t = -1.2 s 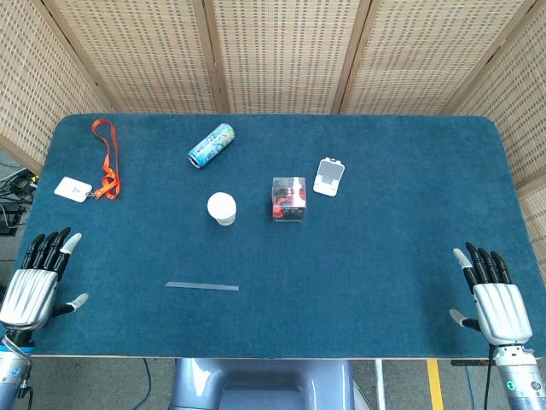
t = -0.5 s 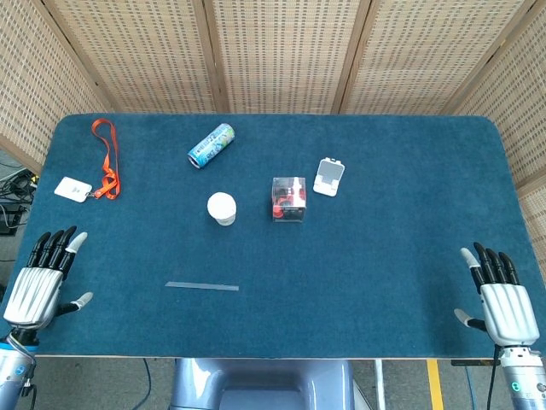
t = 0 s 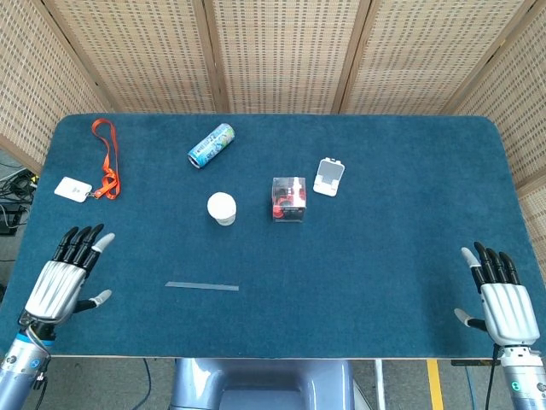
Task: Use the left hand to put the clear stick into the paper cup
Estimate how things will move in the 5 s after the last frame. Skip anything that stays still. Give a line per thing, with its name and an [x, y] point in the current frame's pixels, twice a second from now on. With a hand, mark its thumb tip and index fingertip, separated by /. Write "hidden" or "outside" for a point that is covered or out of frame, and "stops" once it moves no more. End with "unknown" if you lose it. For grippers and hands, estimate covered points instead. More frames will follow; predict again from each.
clear plastic stick: [202, 286] [202, 286] [202, 286] [202, 286] [202, 286] [202, 286] [203, 285] [203, 275] [204, 233] [214, 200] [228, 195]
left robot hand: [110, 292]/[113, 235] [155, 289]/[167, 262] [184, 289]/[194, 269] [197, 288]/[206, 274] [206, 290]/[213, 278] [209, 290]/[214, 281] [209, 289]/[213, 284] [210, 279]/[213, 274] [212, 236]/[212, 231] [227, 202]/[225, 196] [242, 194]/[239, 187]
right robot hand: [456, 311]/[464, 249] [458, 310]/[467, 248] [458, 309]/[469, 247] [459, 309]/[469, 247] [458, 309]/[469, 247] [458, 309]/[469, 247] [458, 309]/[469, 247] [459, 308]/[471, 246] [463, 307]/[476, 245] [468, 304]/[482, 243] [470, 303]/[486, 243]

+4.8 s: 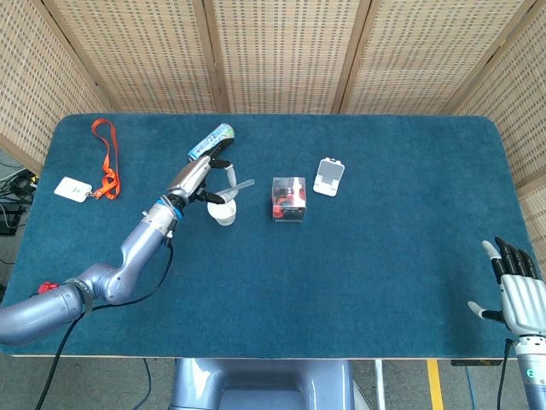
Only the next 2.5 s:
clear plastic stick: [223, 192] [236, 198] [232, 202] [232, 211] stops
left robot hand: [236, 192]/[234, 185] [250, 196]/[247, 190] [243, 200]/[242, 192] [224, 201]/[219, 155] [181, 213]/[176, 161] [118, 256]/[110, 198]

